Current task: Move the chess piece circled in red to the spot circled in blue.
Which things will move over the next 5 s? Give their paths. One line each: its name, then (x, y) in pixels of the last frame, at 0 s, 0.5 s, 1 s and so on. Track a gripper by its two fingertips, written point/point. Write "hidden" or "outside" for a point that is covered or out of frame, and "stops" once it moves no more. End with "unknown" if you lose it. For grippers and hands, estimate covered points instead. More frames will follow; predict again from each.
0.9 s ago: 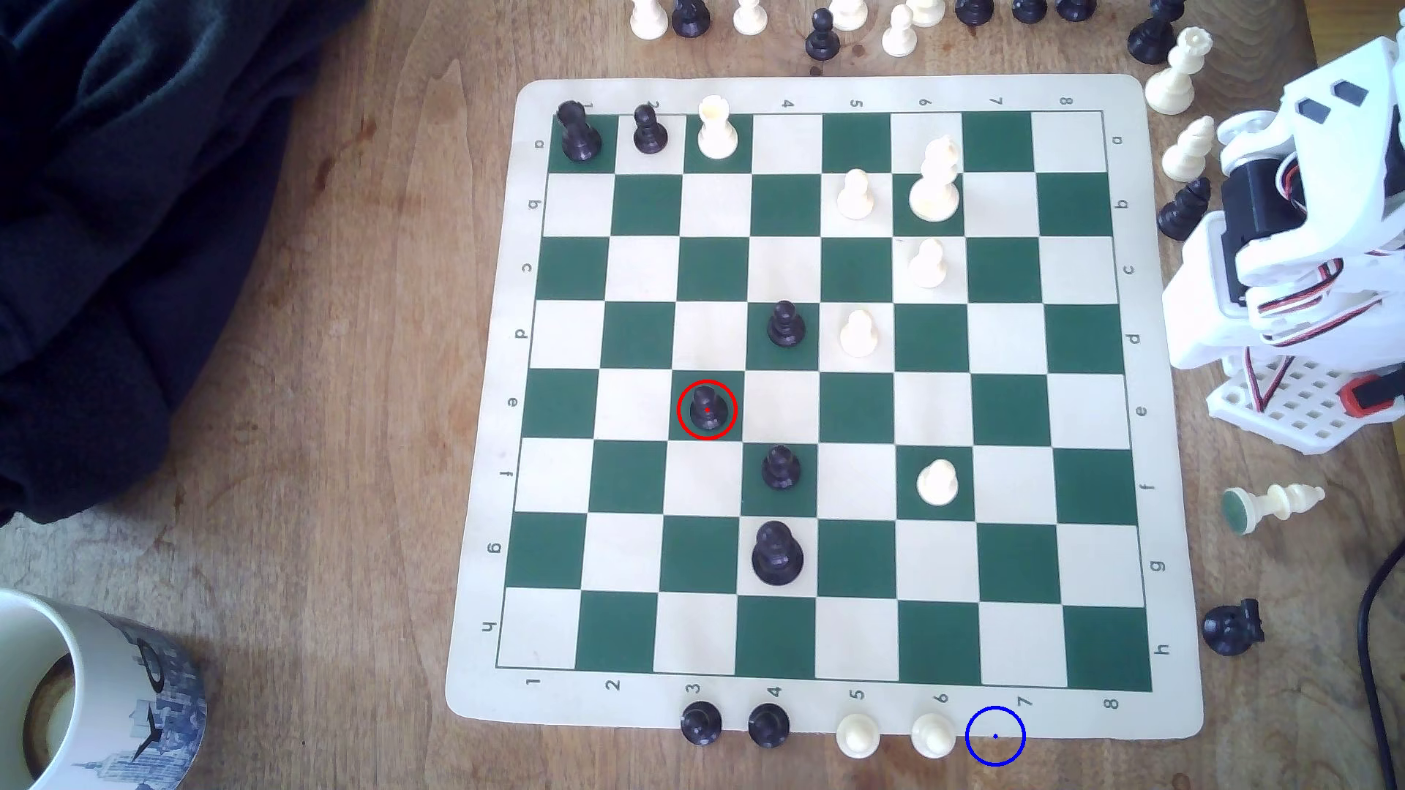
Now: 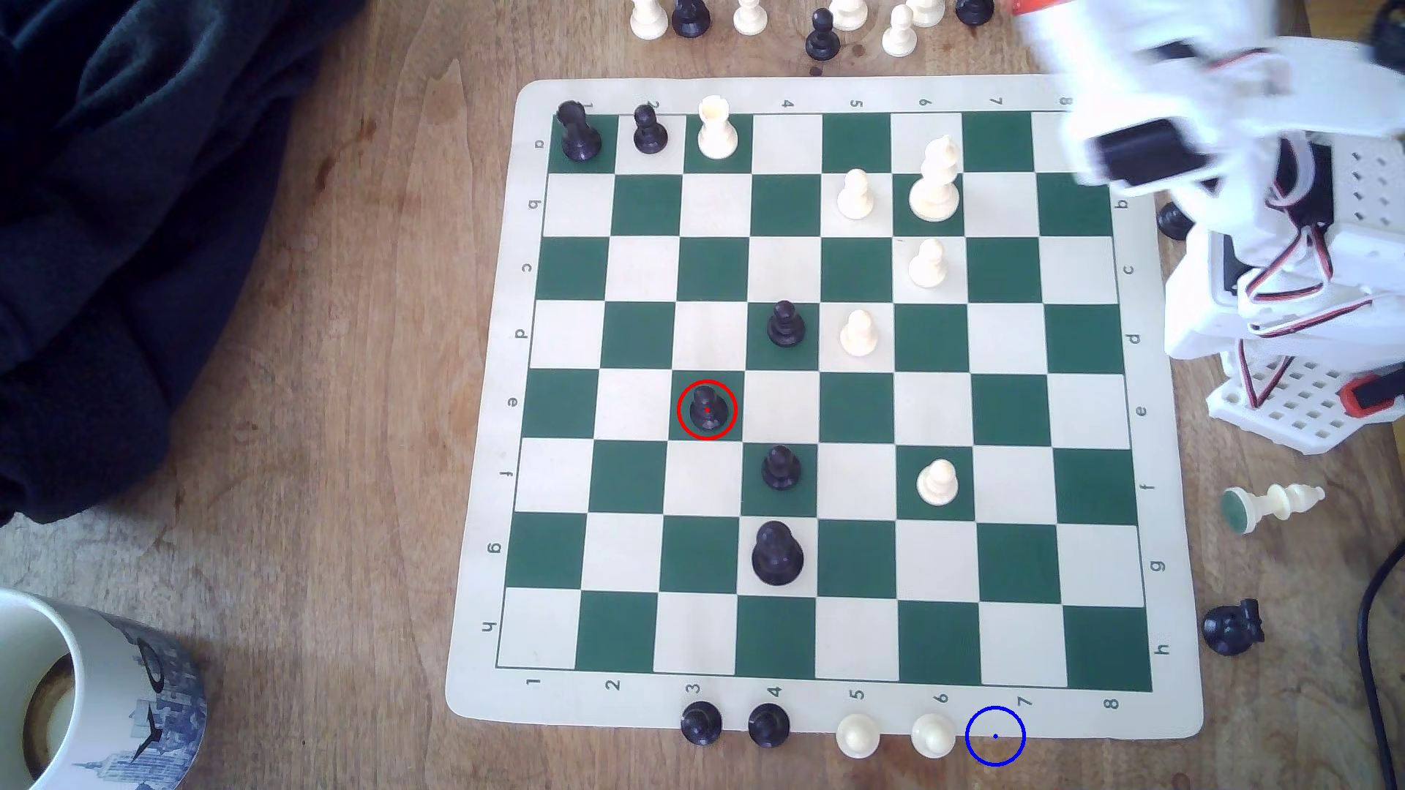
gripper: outside (736, 127)/(737, 130) (723, 279)/(729, 282) (716, 314)/(744, 321) (684, 348)/(721, 357) (684, 379)/(722, 385) (687, 405)/(725, 410) (676, 411)/(711, 416) stops

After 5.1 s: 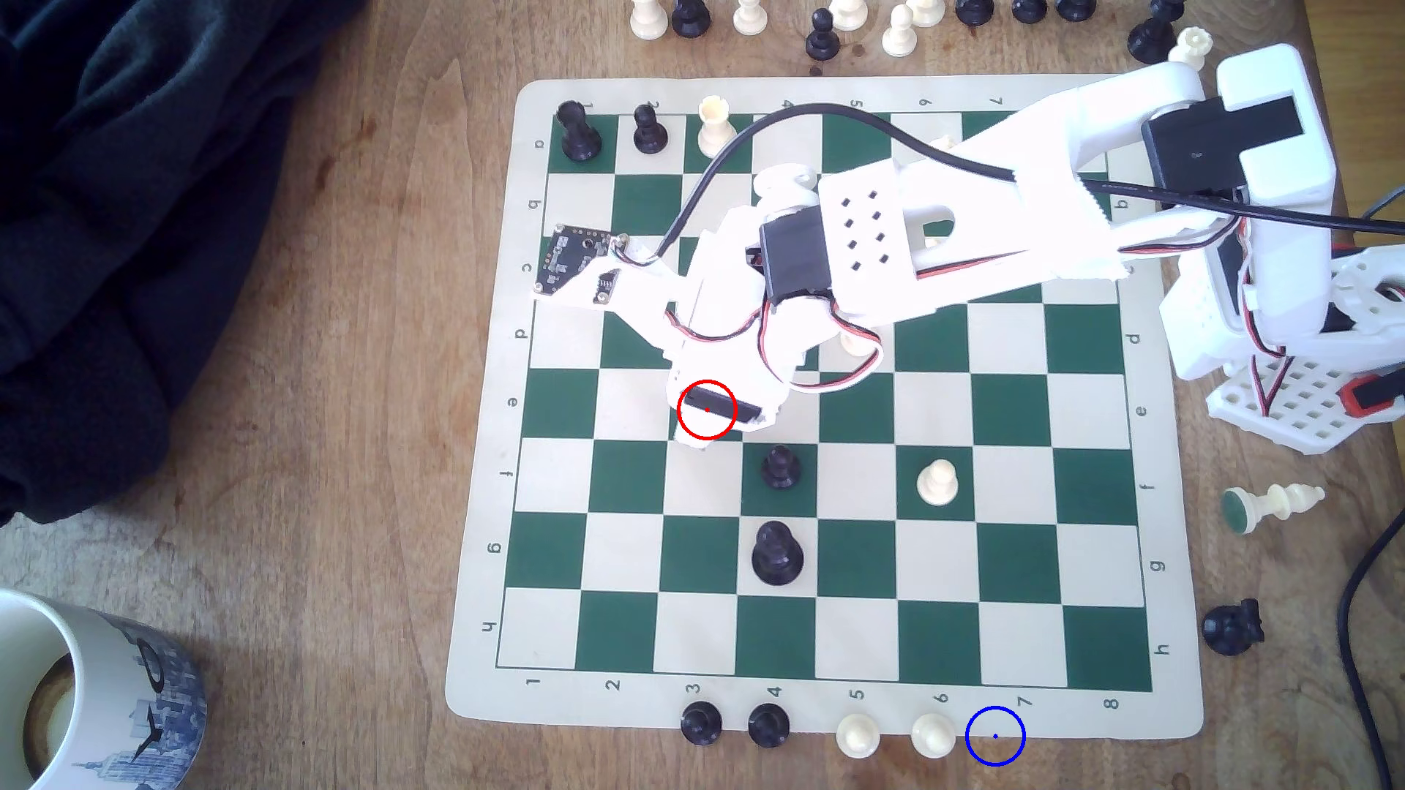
gripper: (682, 411)/(714, 416) (682, 414)/(702, 416) (691, 412)/(706, 413) (768, 412)/(783, 413) (973, 611)/(985, 603) (1001, 747)/(1011, 736) (1008, 757)/(1017, 745) (1002, 767)/(1010, 755) (993, 760)/(1002, 749) (1004, 768)/(1013, 757) (1002, 730)/(1042, 683)

